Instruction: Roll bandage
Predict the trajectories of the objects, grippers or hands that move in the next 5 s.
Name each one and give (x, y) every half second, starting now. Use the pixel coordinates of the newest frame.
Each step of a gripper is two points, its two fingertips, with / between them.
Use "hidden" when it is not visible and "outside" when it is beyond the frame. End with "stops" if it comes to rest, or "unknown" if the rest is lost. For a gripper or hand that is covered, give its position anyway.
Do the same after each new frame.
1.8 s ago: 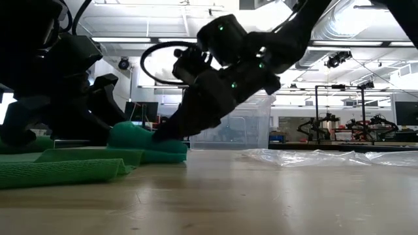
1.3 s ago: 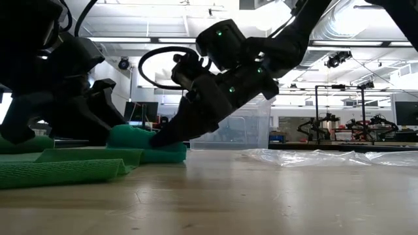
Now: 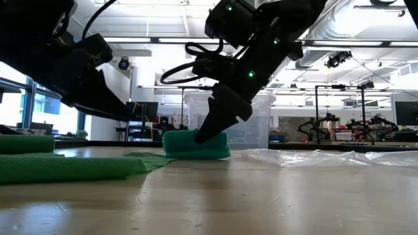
clear plastic zipper bag: (304, 158) (304, 158) (304, 158) (304, 158) (302, 158) (301, 157) (293, 139) (267, 101) (242, 77) (230, 79) (229, 98)
robot's left gripper: (131, 119)/(133, 116) (139, 106)/(137, 101) (140, 105)/(138, 100) (137, 115)/(136, 111) (135, 125)/(132, 122) (144, 109)/(141, 104) (148, 99)/(145, 93) (182, 41)/(178, 24) (193, 32)/(189, 12) (201, 36)/(201, 25) (190, 65)/(190, 65)
robot's right gripper: (198, 139)/(198, 139) (202, 141)/(202, 141) (202, 152)/(203, 151) (198, 130)/(202, 128) (260, 117)/(258, 115) (296, 164)/(294, 160) (294, 128)/(294, 128) (276, 63)/(276, 63) (258, 47)/(258, 47) (253, 47)/(253, 47) (260, 40)/(260, 38)

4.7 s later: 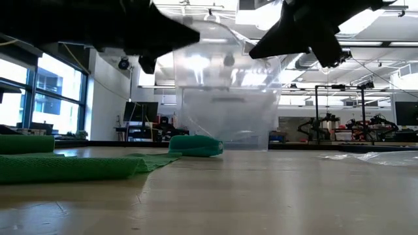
clear plastic zipper bag: (227, 82) (231, 108) (247, 106) (246, 112) (245, 117) (232, 111) (230, 106) (233, 105) stops
robot's left gripper: (200, 38)/(200, 37) (194, 65)/(194, 65) (213, 60)/(213, 60) (214, 68)/(214, 68) (214, 67)/(214, 67) (212, 63)/(212, 63) (211, 54)/(211, 54) stops
robot's right gripper: (250, 54)/(251, 54) (263, 4)/(262, 11) outside/(215, 10) (192, 39)/(192, 42) (203, 51)/(203, 52) (218, 55)/(218, 56) (268, 78)/(268, 78) (270, 54)/(269, 54) (218, 39)/(217, 47) (240, 62)/(240, 63) (286, 66)/(285, 67)

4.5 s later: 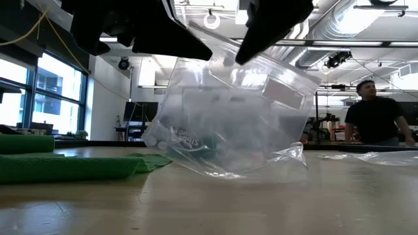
clear plastic zipper bag: (232, 106) (233, 105) (235, 104) (233, 104) (234, 104) (234, 104) (237, 100) (243, 77) (256, 82) (248, 100) (244, 82)
robot's left gripper: (211, 54)/(211, 54) (211, 53)/(211, 53) (211, 53)/(211, 53) (210, 53)/(210, 53) (210, 53)/(210, 53) (211, 52)/(211, 52) (215, 43)/(215, 43) (190, 48)/(190, 49) (184, 24)/(185, 23) (238, 35)/(244, 31) (251, 16)/(256, 14)
robot's right gripper: (240, 62)/(240, 63) (286, 66)/(285, 67) (294, 57)/(289, 61) (257, 64)/(252, 70) (257, 38)/(252, 48) (251, 45)/(245, 55) (249, 69)/(245, 74) (265, 41)/(265, 41) (284, 55)/(284, 55) (266, 70)/(266, 70) (262, 54)/(262, 54)

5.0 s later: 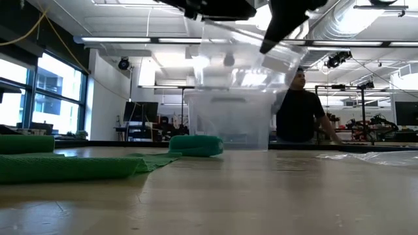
teal rolled bandage: (196, 146) (196, 146) (196, 146) (196, 146) (196, 146) (196, 146) (196, 146) (196, 146) (196, 146) (193, 146) (207, 145)
clear plastic zipper bag: (244, 82) (246, 85) (249, 89) (252, 92) (252, 93) (251, 94) (207, 94) (162, 95) (128, 104) (126, 115) (138, 116)
robot's left gripper: (251, 16)/(256, 14) (238, 51)/(241, 52) (245, 50)/(246, 48) (237, 63)/(237, 63) (221, 78)/(221, 78) (237, 53)/(237, 53) (220, 40)/(220, 40) (166, 45)/(166, 45) (121, 83)/(121, 83) (120, 92)/(120, 92) (136, 96)/(136, 96)
robot's right gripper: (262, 54)/(262, 54) (263, 50)/(263, 50) (261, 59)/(261, 59) (249, 48)/(249, 48) (254, 30)/(248, 29) (242, 54)/(238, 53) (235, 39)/(229, 44) (240, 33)/(236, 34) (205, 102)/(207, 103) (199, 143)/(205, 141) (216, 144)/(216, 143)

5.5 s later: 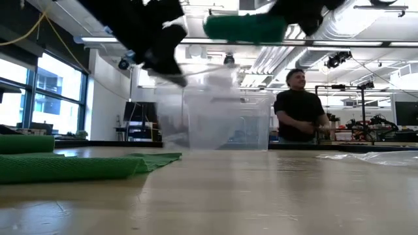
teal rolled bandage: (245, 29) (236, 65) (236, 70) (239, 65) (243, 59) (245, 51) (249, 52) (254, 56) (251, 56) (247, 70) (237, 63)
clear plastic zipper bag: (198, 108) (209, 91) (219, 88) (223, 84) (227, 80) (228, 79) (224, 78) (225, 78) (229, 88) (223, 85) (214, 60)
robot's left gripper: (188, 84)/(188, 84) (209, 71)/(209, 71) (217, 64)/(217, 64) (217, 72)/(217, 72) (227, 55)/(227, 55) (222, 59)/(222, 59) (226, 51)/(226, 51) (229, 47)/(229, 47) (228, 57)/(228, 57) (230, 54)/(230, 54) (234, 51)/(234, 51)
robot's right gripper: (258, 29)/(258, 30) (244, 65)/(244, 65) (248, 69)/(248, 69) (259, 59)/(259, 59) (253, 66)/(253, 66) (263, 37)/(263, 37) (258, 55)/(259, 55) (256, 50)/(256, 50) (259, 57)/(260, 57) (255, 75)/(255, 75) (243, 62)/(243, 62)

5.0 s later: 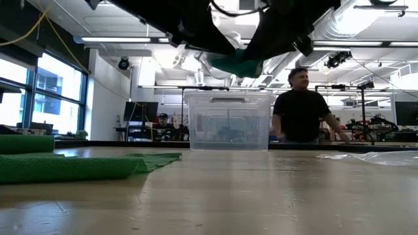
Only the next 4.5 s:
teal rolled bandage: (237, 63) (241, 57) (234, 43) (234, 54) (239, 57) (246, 74) (223, 80) (227, 97) (236, 103) (245, 110)
clear plastic zipper bag: (214, 60) (215, 48) (207, 47) (221, 65) (240, 82) (247, 76) (225, 80) (232, 93) (241, 95) (250, 97)
robot's left gripper: (234, 51)/(234, 51) (239, 50)/(239, 50) (235, 24)/(235, 24) (230, 43)/(230, 43) (236, 47)/(236, 47) (236, 41)/(236, 41) (233, 34)/(233, 34) (226, 54)/(226, 54) (223, 45)/(223, 45) (229, 55)/(229, 51)
robot's right gripper: (243, 62)/(243, 62) (249, 60)/(249, 60) (230, 32)/(236, 38) (234, 12)/(245, 21) outside (236, 8)/(236, 10) (234, 39)/(234, 39) outside (276, 51)/(274, 52) (274, 38)/(274, 38)

